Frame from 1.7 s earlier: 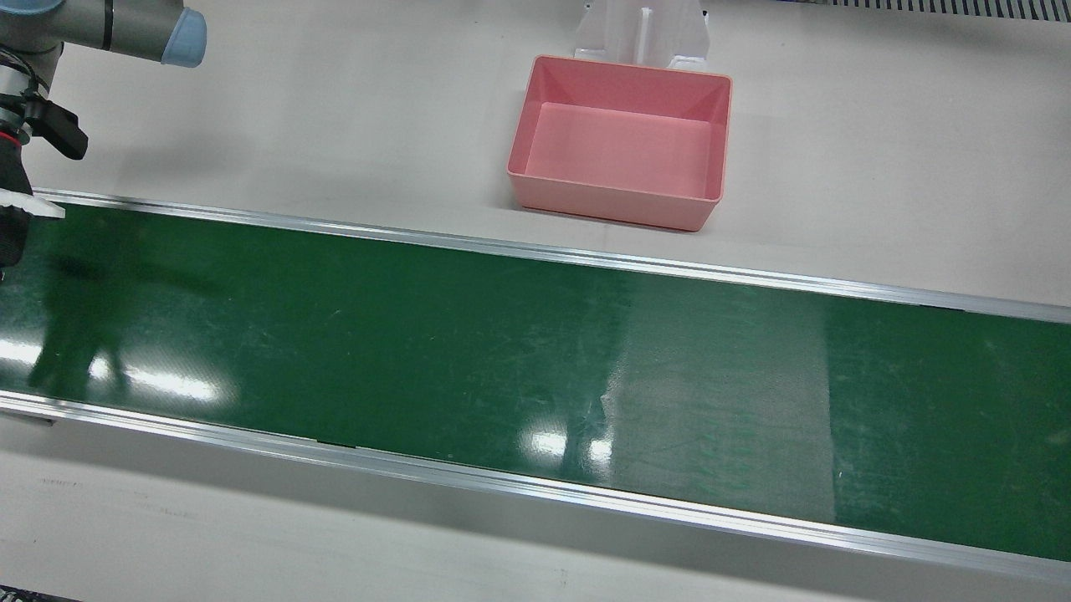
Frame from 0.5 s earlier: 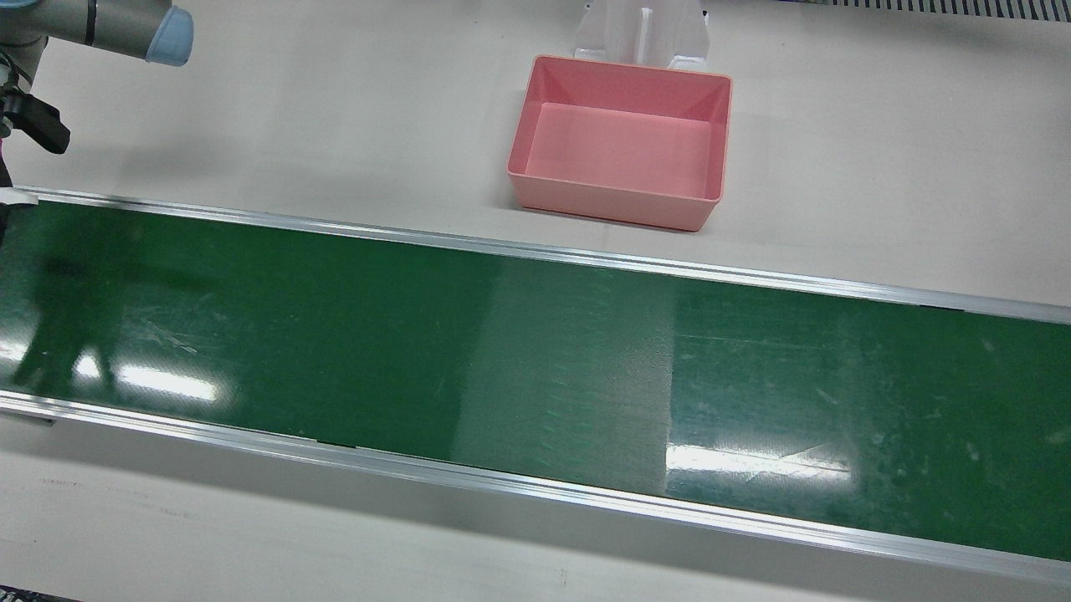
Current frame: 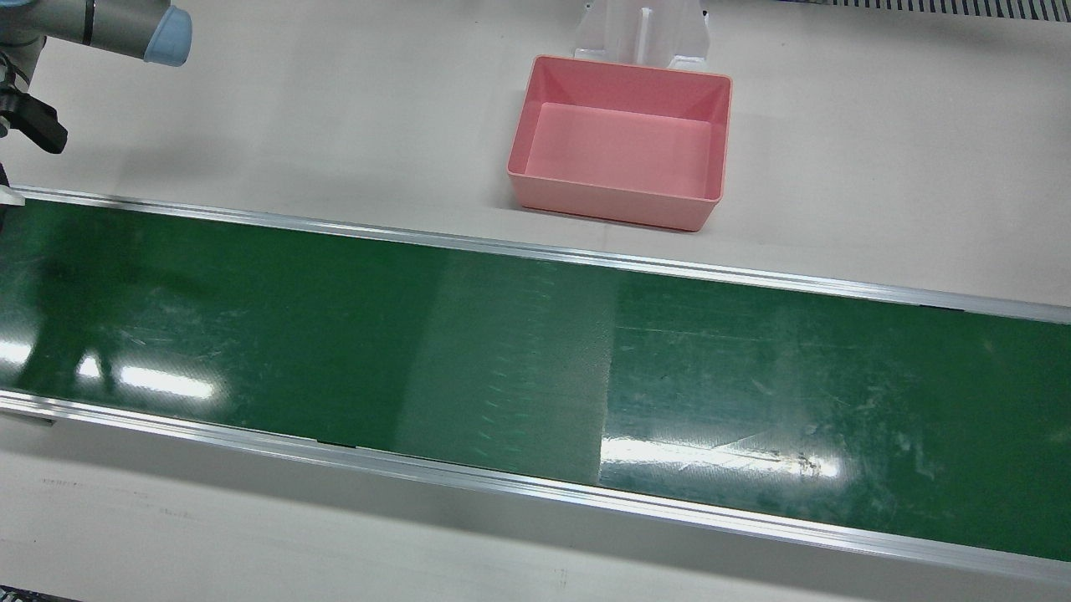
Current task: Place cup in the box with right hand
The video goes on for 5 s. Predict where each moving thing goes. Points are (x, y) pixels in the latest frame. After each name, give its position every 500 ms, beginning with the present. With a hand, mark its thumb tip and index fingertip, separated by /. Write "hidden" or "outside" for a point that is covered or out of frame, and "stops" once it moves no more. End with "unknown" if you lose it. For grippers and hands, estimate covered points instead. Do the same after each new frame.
light blue plastic cup: hidden hidden hidden hidden (1026, 430) (967, 421) (896, 410) (825, 399) (753, 388) (682, 378) (611, 368)
five-fingered robot hand: (23, 202)/(0, 333) (19, 196)/(0, 329) (18, 195)/(0, 328) (16, 196)/(0, 329) (15, 197)/(0, 329) (15, 200)/(0, 331) (18, 200)/(0, 331) (24, 198)/(0, 331) (33, 199)/(2, 333) (64, 209)/(14, 348) (95, 220)/(26, 363)

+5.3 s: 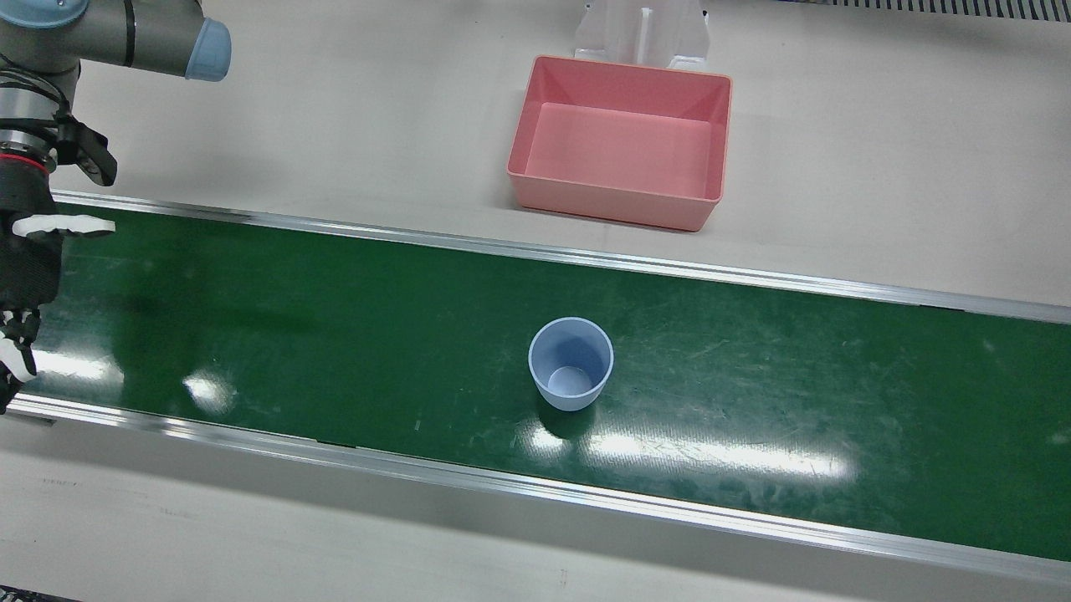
light blue plastic cup: (571, 363) (502, 354) (434, 344) (369, 335) (309, 327) (250, 319) (217, 299) (202, 270) (259, 210) (432, 109) (578, 64)
five-fingered robot hand: (112, 226)/(33, 371) (155, 232)/(79, 379) (199, 238)/(124, 386) (236, 244)/(164, 391) (256, 248)/(189, 391) (255, 250)/(188, 390) (254, 252)/(204, 368) (253, 253)/(232, 330) (315, 211)/(316, 256) (467, 101)/(488, 130) (551, 27)/(626, 70)

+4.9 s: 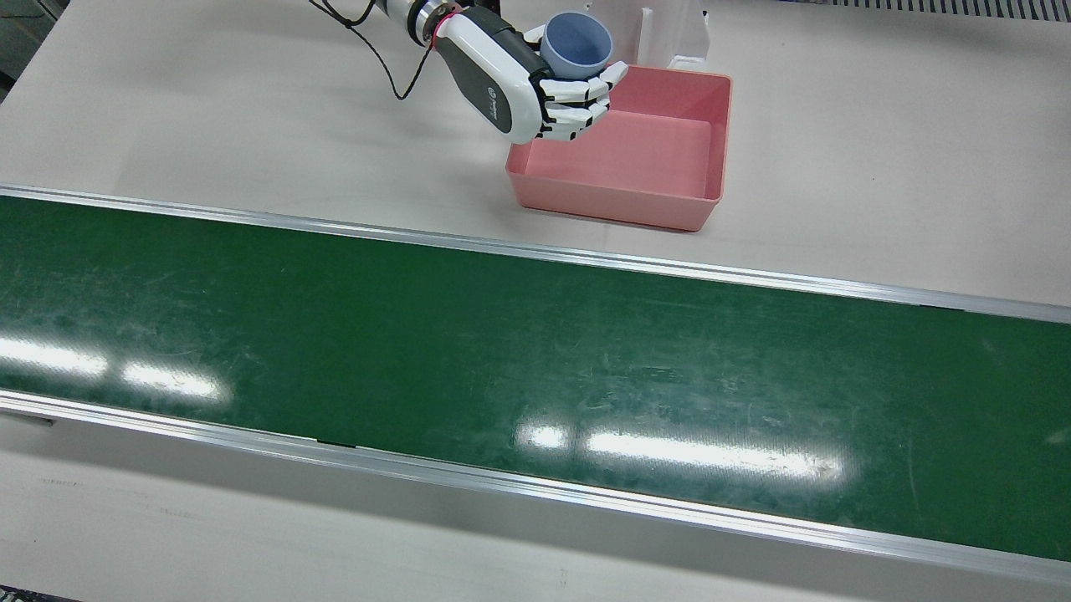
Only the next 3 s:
light blue plastic cup: (576, 59) (590, 90) (604, 122) (618, 153) (619, 165) (621, 176) (621, 183)
five-fingered robot hand: (547, 28)/(624, 67) (567, 19)/(635, 84) (586, 10)/(646, 101) (594, 5)/(644, 121) (398, 64)/(404, 193) (215, 122)/(176, 262) (166, 163)/(60, 296)

